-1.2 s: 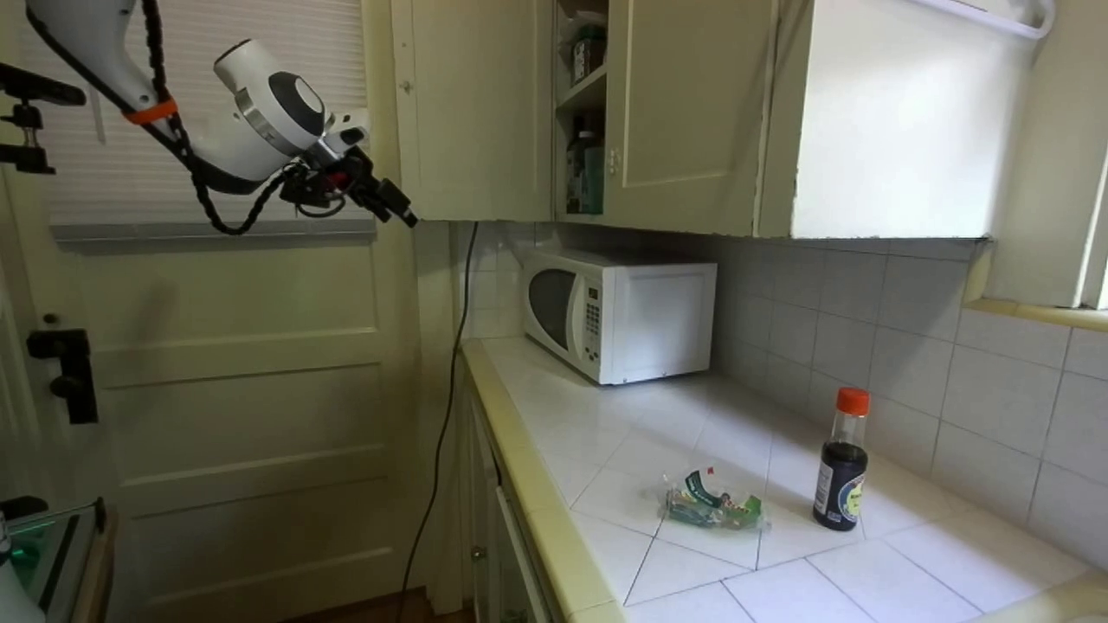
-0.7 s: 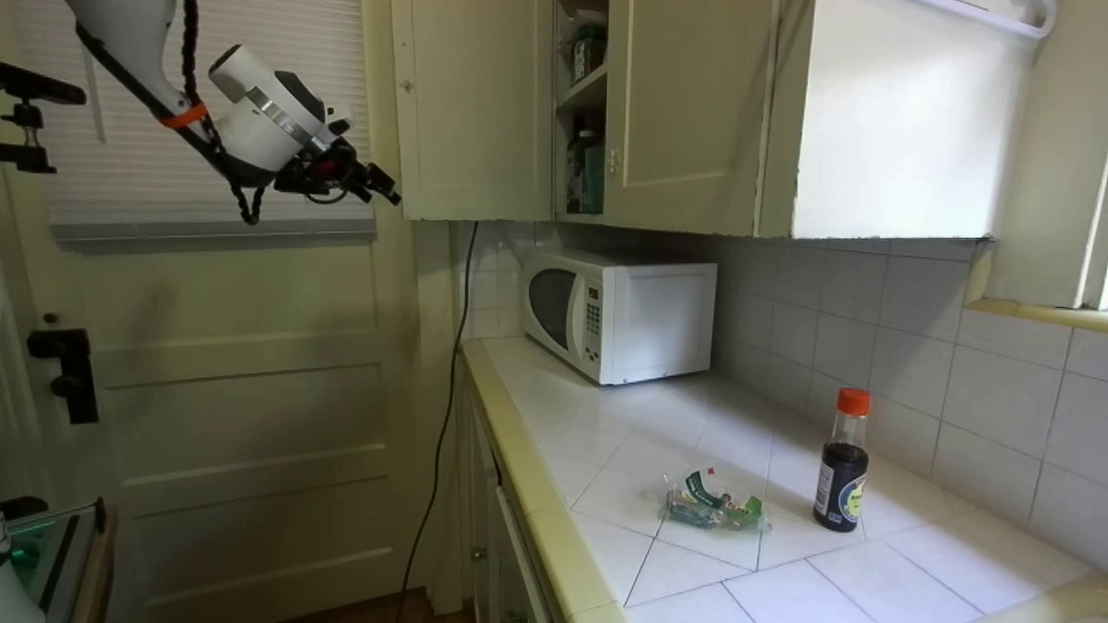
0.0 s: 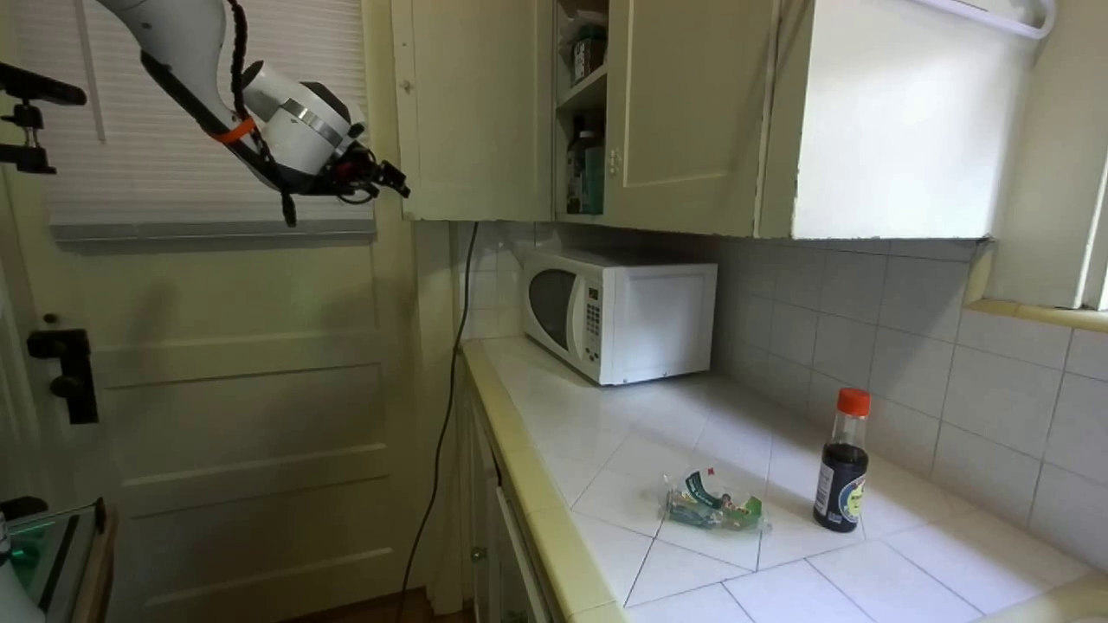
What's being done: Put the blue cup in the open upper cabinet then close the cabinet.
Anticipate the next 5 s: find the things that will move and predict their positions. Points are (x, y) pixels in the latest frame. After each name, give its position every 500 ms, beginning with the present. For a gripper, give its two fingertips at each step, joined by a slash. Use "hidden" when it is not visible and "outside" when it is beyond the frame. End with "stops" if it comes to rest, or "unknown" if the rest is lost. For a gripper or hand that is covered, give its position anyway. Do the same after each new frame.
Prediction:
cream cabinet door with green knob: (474, 107) (474, 107) (479, 107) (491, 107) (517, 107) (538, 107) (542, 107) (546, 107) (559, 108) (570, 109) (573, 109)
gripper: (408, 193)/(379, 194) (427, 174)/(402, 178) (434, 172)/(420, 177) (437, 172)/(435, 173) (494, 146)/(493, 147) (529, 158)/(522, 156) (544, 160)/(532, 156) (548, 160)/(536, 156) (575, 145)/(562, 141) (596, 130)/(584, 128) (599, 131)/(589, 127)

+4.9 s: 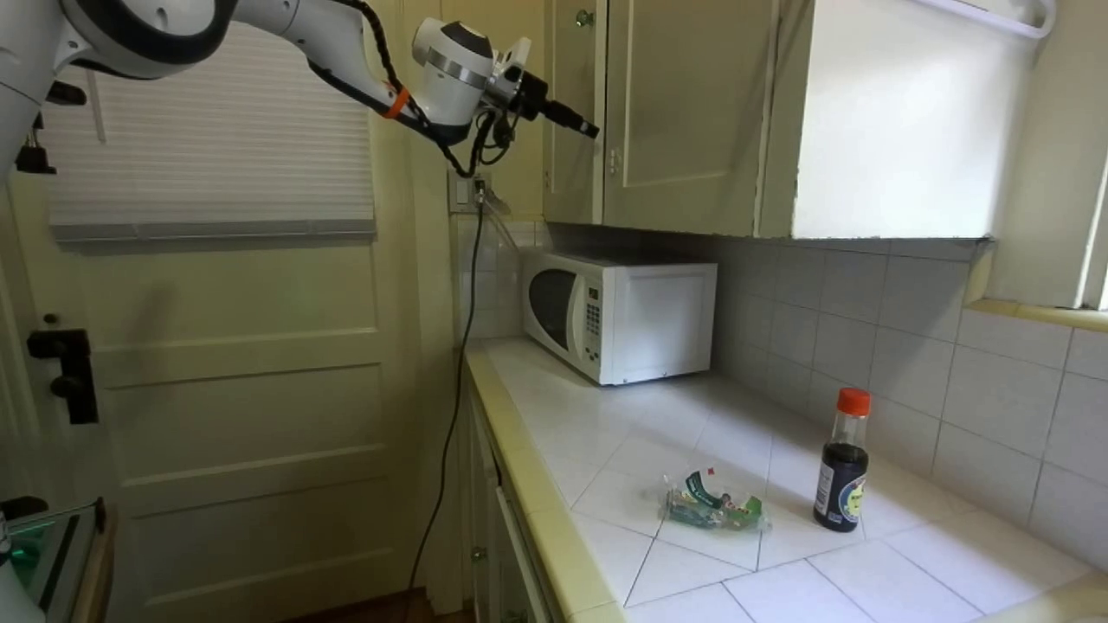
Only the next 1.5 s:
gripper: (598, 132)/(587, 128) (603, 125)/(597, 123) (584, 141)/(575, 137) (541, 187)/(527, 183)

